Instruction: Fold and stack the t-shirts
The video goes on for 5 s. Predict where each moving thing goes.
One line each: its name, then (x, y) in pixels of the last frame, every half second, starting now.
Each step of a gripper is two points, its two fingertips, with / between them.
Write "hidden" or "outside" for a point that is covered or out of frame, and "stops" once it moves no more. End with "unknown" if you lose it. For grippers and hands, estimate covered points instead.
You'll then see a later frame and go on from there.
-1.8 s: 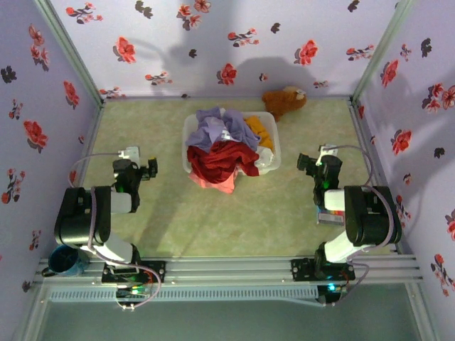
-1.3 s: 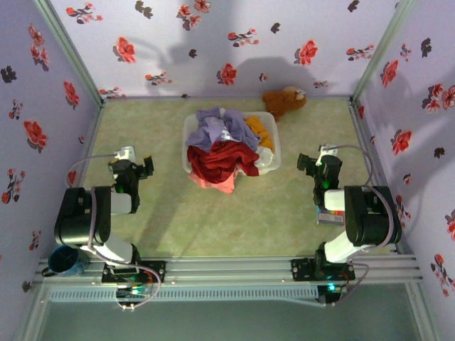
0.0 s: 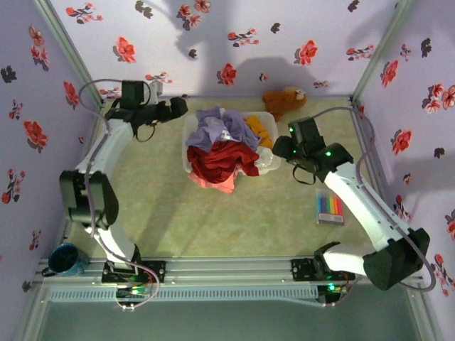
white plastic laundry basket: (232, 144) (232, 144) (233, 145) (244, 149) (255, 148) (256, 148) (280, 148) (289, 148) (291, 148) (296, 148) (307, 145)
purple t-shirt: (221, 129) (221, 129) (222, 131) (232, 141) (241, 144) (242, 144) (267, 147) (274, 148) (276, 150) (281, 152) (293, 149)
red t-shirt: (221, 161) (221, 161) (224, 162) (247, 166) (271, 162) (275, 161) (301, 157) (309, 157) (310, 158) (311, 158) (322, 155)
mustard yellow t-shirt: (258, 132) (258, 132) (259, 132) (260, 128) (259, 122) (259, 121) (271, 123) (274, 123) (275, 124) (279, 125) (289, 123)
robot's left gripper: (167, 115)/(185, 107) (184, 117)/(200, 107) (198, 121)/(212, 112) (205, 145)/(220, 135) (210, 165)/(228, 156) (205, 145)/(221, 135) (238, 159)/(253, 149) (231, 155)/(246, 144) (240, 148)/(250, 133) (257, 148)/(265, 133) (235, 143)/(246, 129)
robot's right gripper: (280, 147)/(296, 155) (250, 160)/(255, 162) (246, 157)/(250, 159) (262, 154)/(267, 158) (272, 141)/(283, 146) (280, 131)/(296, 139) (288, 141)/(305, 151) (287, 138)/(302, 145) (288, 146)/(290, 147) (294, 155)/(295, 155) (305, 151)/(307, 152)

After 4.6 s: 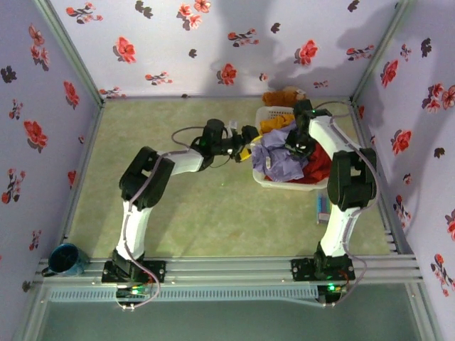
white plastic laundry basket: (297, 148) (310, 144) (325, 141) (328, 140) stops
purple t-shirt: (282, 152) (296, 148) (314, 143) (318, 143) (322, 142) (321, 135) (321, 128) (319, 113) (304, 83) (270, 116) (243, 167)
red t-shirt: (312, 158) (324, 154) (340, 150) (343, 149) (346, 148) stops
mustard yellow t-shirt: (279, 125) (291, 122) (308, 120) (311, 120) (314, 119) hidden hidden hidden (316, 123) stops
robot's left gripper: (252, 150)/(261, 135) (234, 144)/(245, 130) (222, 156)/(236, 144) (219, 159)/(234, 147) (215, 157)/(231, 146) (223, 155)/(239, 145) (220, 154)/(236, 144) (196, 146)/(211, 134) (166, 154)/(181, 139) (147, 166)/(160, 149) (144, 178)/(157, 160)
robot's right gripper: (294, 154)/(296, 155) (308, 151)/(310, 151) (326, 147)/(328, 148) (332, 145)/(335, 146) (337, 130)/(348, 135) (319, 140)/(330, 145) (328, 133)/(328, 134) (336, 84)/(337, 84) (325, 29)/(326, 29) (273, 77)/(274, 77) (200, 143)/(209, 145)

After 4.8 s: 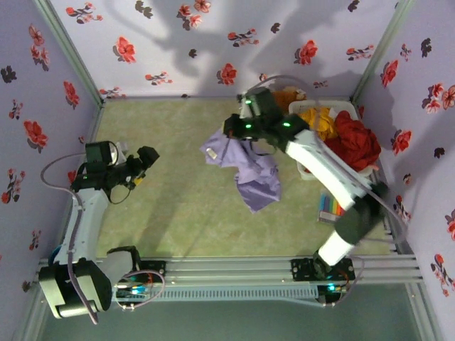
purple t-shirt: (245, 166) (241, 169) (236, 171) (232, 173) (232, 173) (215, 175) (183, 180) (180, 178) (175, 173) (205, 190) (211, 194)
robot's left gripper: (144, 174)/(158, 156) (151, 187)/(164, 170) (188, 192)/(202, 181) (206, 184)/(218, 177) (213, 169)/(214, 169) (150, 139)/(150, 138) (127, 167)/(127, 167) (125, 167)/(125, 167) (108, 143)/(108, 142) (128, 182)/(128, 181) (129, 184)/(129, 183)
robot's right gripper: (225, 129)/(225, 129) (202, 129)/(216, 132) (249, 144)/(263, 150) (262, 141)/(276, 148) (269, 139)/(283, 148) (269, 158)/(284, 166) (252, 170)/(265, 174) (241, 171)/(245, 173) (246, 142)/(246, 142) (267, 204)/(278, 207) (246, 166)/(256, 168)

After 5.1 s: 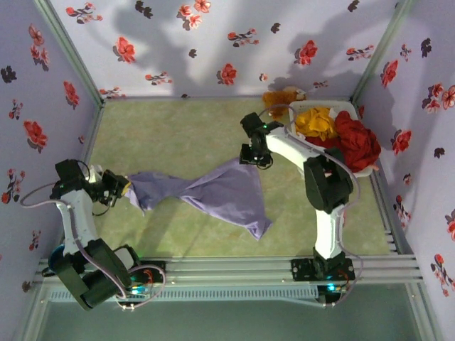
purple t-shirt: (211, 194) (211, 194) (211, 194) (197, 174) (201, 171) (210, 174) (214, 179) (203, 182) (200, 174) stops
robot's left gripper: (129, 184)/(129, 183) (129, 184)/(130, 183) (128, 182)/(129, 181) (118, 159)/(119, 158) (96, 104)/(96, 103) (92, 110)/(92, 110) (107, 152)/(107, 151) (123, 146)/(123, 145) (113, 131)/(121, 115) (134, 172)/(145, 159) (139, 182)/(148, 172)
robot's right gripper: (245, 163)/(255, 164) (240, 152)/(249, 153) (247, 156)/(247, 156) (249, 138)/(250, 138) (286, 110)/(286, 110) (337, 118)/(337, 118) (346, 130)/(347, 130) (283, 122)/(283, 122) (264, 113)/(278, 112) (266, 164)/(281, 164) (256, 191)/(270, 193)

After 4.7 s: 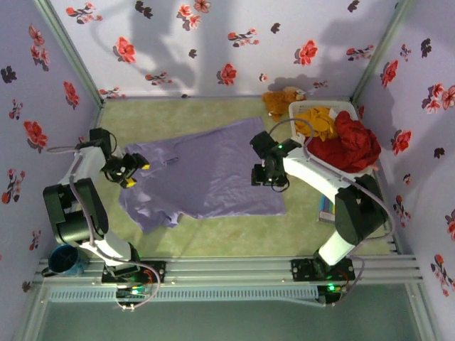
robot's left gripper: (136, 180)/(147, 168) (140, 184)/(150, 173) (140, 175)/(151, 163) (136, 168)/(144, 160) (145, 166)/(147, 164) (143, 139)/(143, 138) (140, 147)/(146, 137) (146, 179)/(155, 169) (141, 203)/(151, 192) (138, 212)/(147, 200) (131, 217)/(137, 207)
robot's right gripper: (258, 182)/(272, 183) (256, 195)/(270, 198) (261, 195)/(275, 198) (262, 196)/(275, 199) (261, 194)/(275, 197) (261, 190)/(276, 193) (261, 188)/(276, 191) (262, 198)/(276, 201) (279, 209)/(290, 212) (283, 208)/(291, 211) (285, 210)/(286, 210)

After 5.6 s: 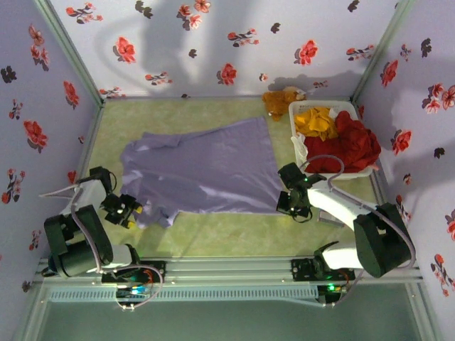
purple t-shirt: (201, 173) (202, 175) (203, 180) (201, 176) (199, 172) (198, 170) (197, 167) (197, 165) stops
robot's left gripper: (133, 223)/(139, 213) (134, 218)/(135, 217) (126, 216)/(126, 216) (120, 202)/(121, 202) (122, 192)/(122, 192) (123, 188)/(123, 187) (124, 187)/(125, 186) (124, 175)/(124, 174) (121, 177)/(133, 166) (118, 190)/(130, 178) (130, 200)/(134, 197)
robot's right gripper: (287, 212)/(287, 212) (288, 211)/(288, 211) (289, 220)/(289, 221) (284, 205)/(284, 205) (278, 191)/(278, 191) (276, 185)/(277, 185) (273, 179)/(274, 179) (273, 177)/(273, 177) (269, 170)/(280, 173) (272, 180)/(284, 184) (271, 180)/(283, 184)

